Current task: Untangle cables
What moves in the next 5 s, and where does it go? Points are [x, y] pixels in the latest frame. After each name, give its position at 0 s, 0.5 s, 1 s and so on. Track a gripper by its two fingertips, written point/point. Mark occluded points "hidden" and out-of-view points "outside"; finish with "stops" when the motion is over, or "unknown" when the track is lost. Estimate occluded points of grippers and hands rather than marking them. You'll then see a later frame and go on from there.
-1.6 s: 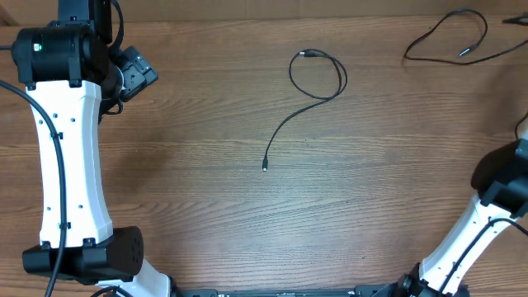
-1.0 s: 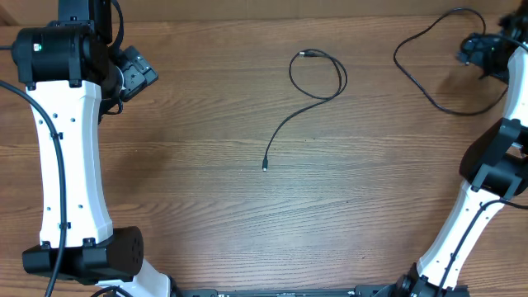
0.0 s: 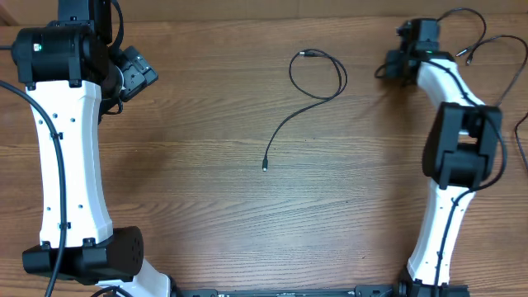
short black cable: [311, 94] [311, 94] [311, 94] [311, 94] [322, 99] [359, 106] [370, 106] [370, 106] [398, 99] [408, 97] [408, 97]
long black cable: [468, 59] [473, 59] [479, 59] stops
robot's right gripper: [404, 65]/[404, 65] [439, 72]/[451, 77] [308, 64]/[309, 64] [277, 82]/[277, 81] [305, 77]/[305, 77] [371, 77]/[373, 78] [295, 115]/[315, 118] [270, 147]/[284, 149] [337, 96]/[337, 96] [349, 44]/[381, 63] [406, 76]/[443, 97]

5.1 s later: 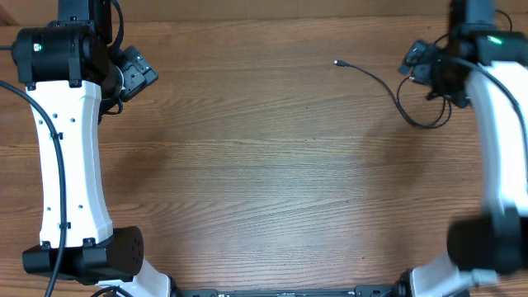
robot's right gripper: [408, 67]/[448, 91] [432, 116]/[476, 149] [451, 168]/[496, 199] [433, 185]/[473, 210] [438, 203]/[479, 231] [439, 213]/[481, 242] [437, 207]/[479, 238] [444, 175]/[483, 203] [445, 184]/[482, 210] [460, 186]/[496, 205] [467, 171]/[501, 179]

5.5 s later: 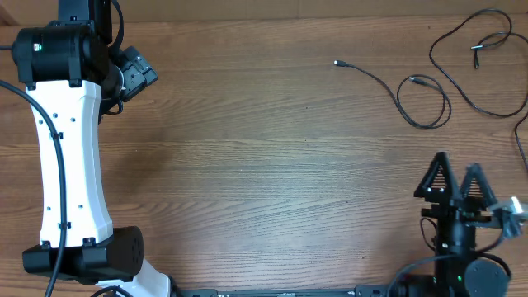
robot's left gripper: [103, 113]/[143, 81] [103, 113]/[143, 81] [103, 113]/[143, 81] [103, 113]/[143, 81] [103, 113]/[143, 81] [103, 113]/[143, 81] [103, 113]/[143, 81] [103, 113]/[143, 81] [109, 112]/[148, 80] [143, 89]/[192, 72] [117, 125]/[172, 108]
robot's right gripper: [442, 154]/[474, 164] [416, 156]/[445, 169] [413, 158]/[441, 171] [411, 158]/[443, 170] [403, 162]/[449, 168] [399, 163]/[446, 166] stops

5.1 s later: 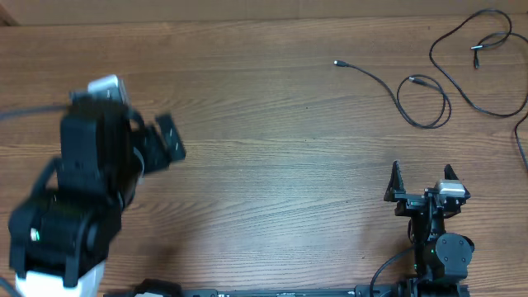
robot's left gripper: [116, 139]/[170, 122] [118, 167]/[170, 151] [109, 175]/[163, 159] [59, 242]/[116, 222] outside outside outside/[100, 294] [83, 205]/[135, 189] [119, 179]/[159, 165] [130, 181]/[168, 168] [135, 176]/[179, 173]

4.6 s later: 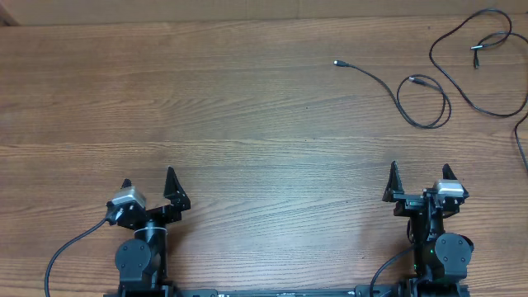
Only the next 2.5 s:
robot's left gripper: [130, 180]/[170, 169] [135, 176]/[180, 173] stops

